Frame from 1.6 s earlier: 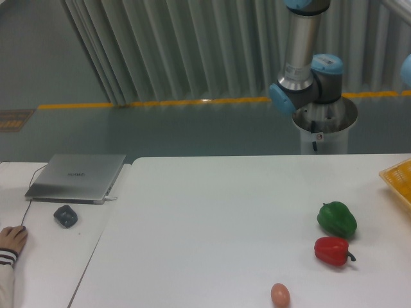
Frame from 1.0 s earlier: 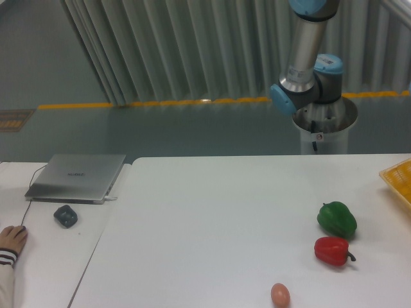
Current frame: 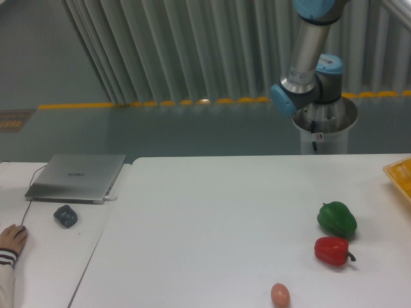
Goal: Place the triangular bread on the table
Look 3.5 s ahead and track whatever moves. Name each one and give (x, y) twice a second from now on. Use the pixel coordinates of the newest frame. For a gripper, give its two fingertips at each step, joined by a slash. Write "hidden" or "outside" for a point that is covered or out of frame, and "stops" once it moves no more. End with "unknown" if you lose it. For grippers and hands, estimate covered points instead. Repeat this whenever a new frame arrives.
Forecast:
triangular bread: hidden hidden hidden hidden (381, 203) (367, 222) (360, 226) (360, 226)
green bell pepper: (337, 219) (337, 219) (337, 219) (337, 219) (337, 219) (330, 217) (322, 215) (322, 215)
gripper: outside outside outside (406, 168)/(406, 168) (368, 200)/(368, 200) (386, 218)/(362, 194) (393, 212)/(372, 188) outside/(400, 191)

